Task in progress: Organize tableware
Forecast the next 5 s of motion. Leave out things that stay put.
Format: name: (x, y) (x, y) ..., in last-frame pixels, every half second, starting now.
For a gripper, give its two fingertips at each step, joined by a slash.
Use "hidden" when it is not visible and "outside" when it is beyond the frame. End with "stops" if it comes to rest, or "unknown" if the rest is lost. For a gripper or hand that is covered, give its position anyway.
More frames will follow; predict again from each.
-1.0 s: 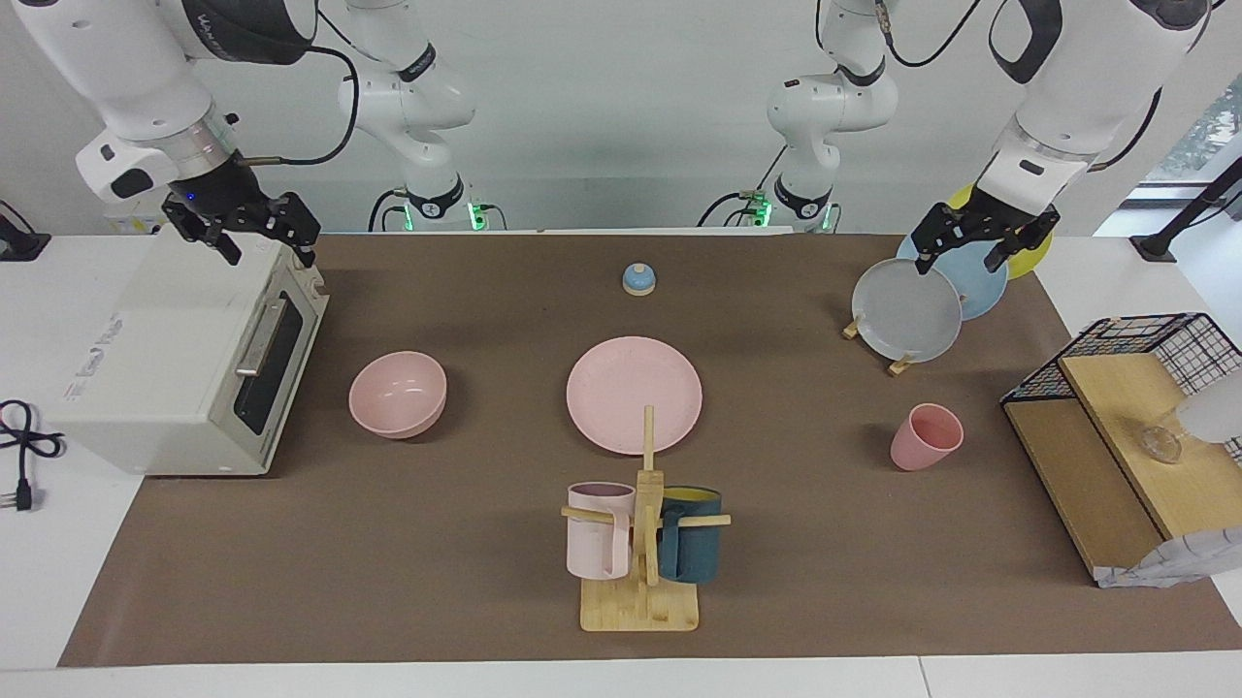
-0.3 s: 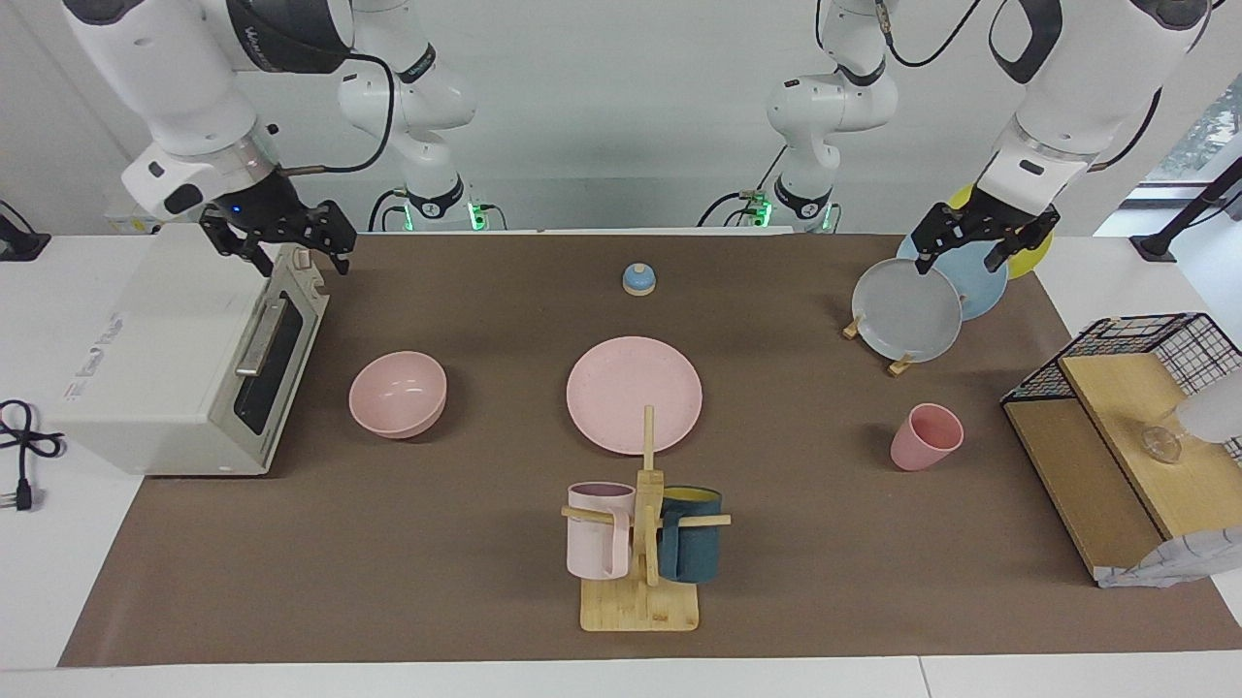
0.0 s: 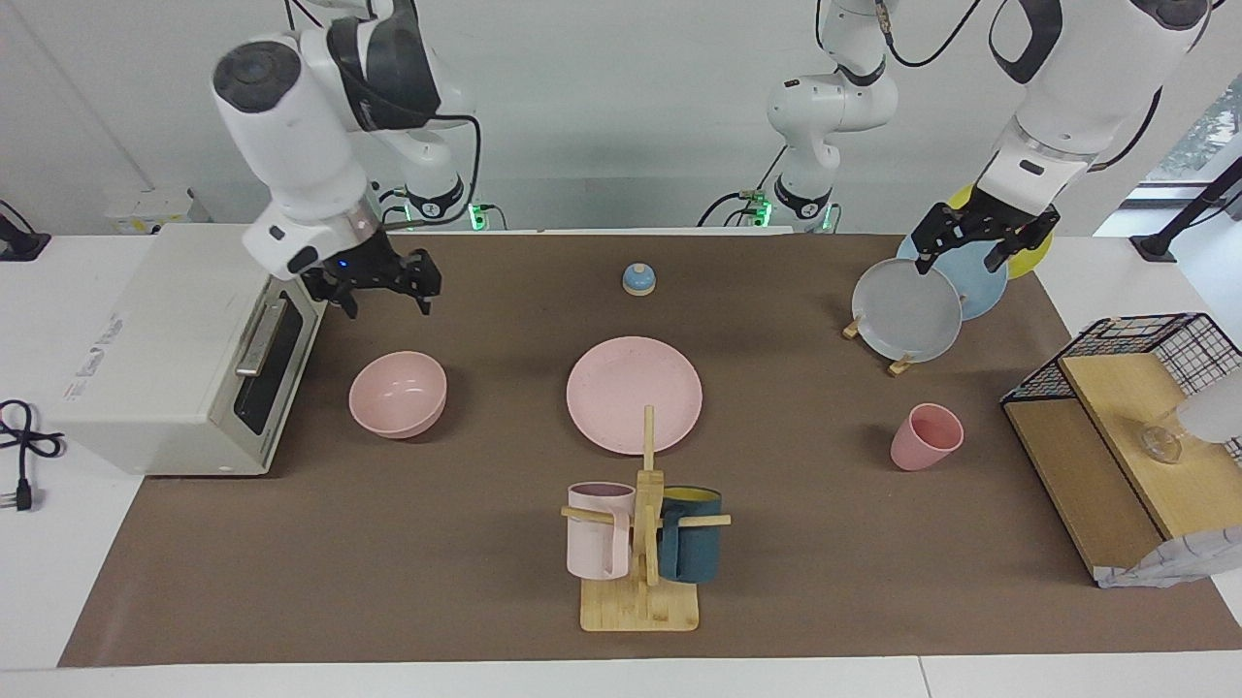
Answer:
pink bowl: (398, 394) (398, 394) (398, 394) (395, 394) (441, 377) (561, 351) (634, 363) stops
pink cup: (928, 436) (928, 436) (928, 436) (928, 436) (928, 436) (928, 436) (928, 436) (928, 436) (931, 437) (891, 409) (783, 340)
robot's left gripper: (925, 270)/(989, 268) (925, 270)/(989, 268) (925, 270)/(988, 268) (925, 270)/(988, 268) (926, 271)/(989, 268) (917, 345)/(977, 342) (895, 427)/(950, 424) (884, 432)/(935, 428) (906, 434)/(914, 433) (915, 420)/(918, 420) (760, 333)/(763, 333)
robot's right gripper: (357, 314)/(424, 311) (437, 375)/(493, 372) (439, 378)/(474, 375) (438, 385)/(448, 384) (467, 372)/(470, 372) (627, 351)/(630, 351) (673, 369)/(676, 370) (672, 377)/(674, 377) (641, 382)/(677, 386) (454, 311)/(523, 314) (285, 259)/(358, 258)

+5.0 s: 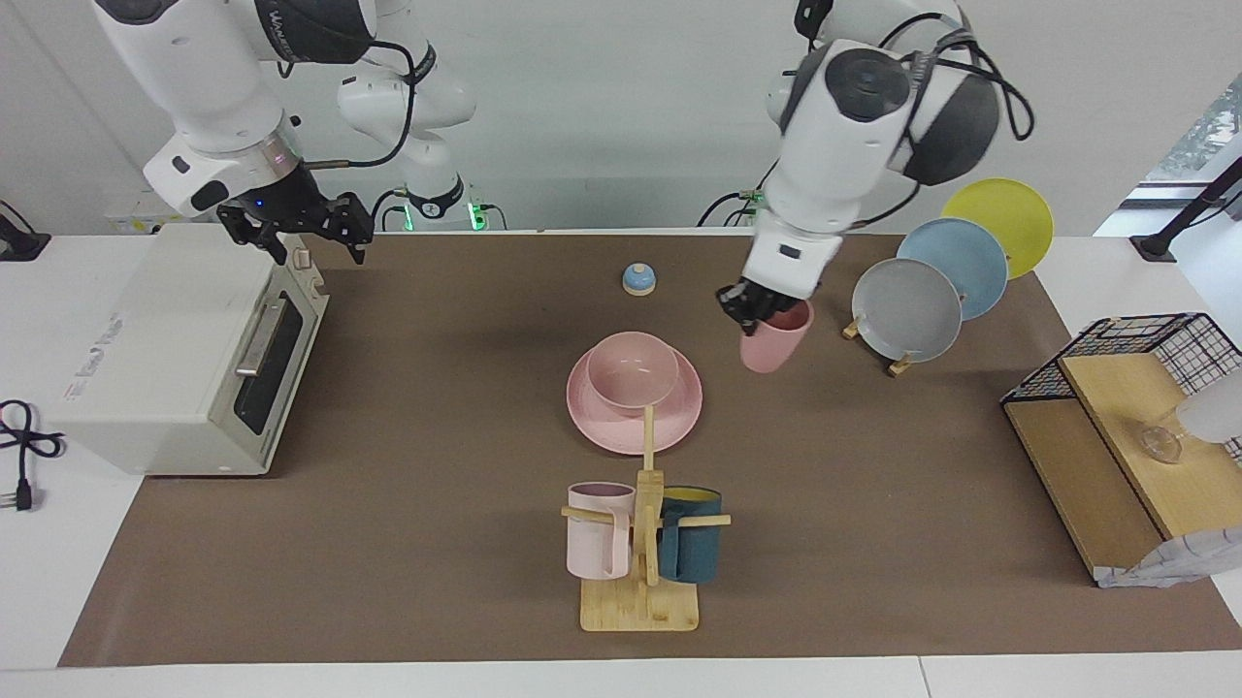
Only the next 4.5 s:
pink cup: (776, 335) (666, 352) (646, 362) (640, 366) stops
robot's left gripper: (745, 331)/(748, 331) (632, 354)/(635, 353) (620, 367)/(622, 366) (614, 373)/(617, 372) (609, 378)/(613, 377) (596, 380)/(639, 362) (764, 315)/(818, 293) (945, 274)/(1005, 266) (933, 285)/(995, 280) (921, 250)/(986, 245)
robot's right gripper: (284, 258)/(357, 258) (281, 262)/(351, 262) (270, 263)/(340, 262) (252, 265)/(321, 266) (233, 265)/(302, 268) stops

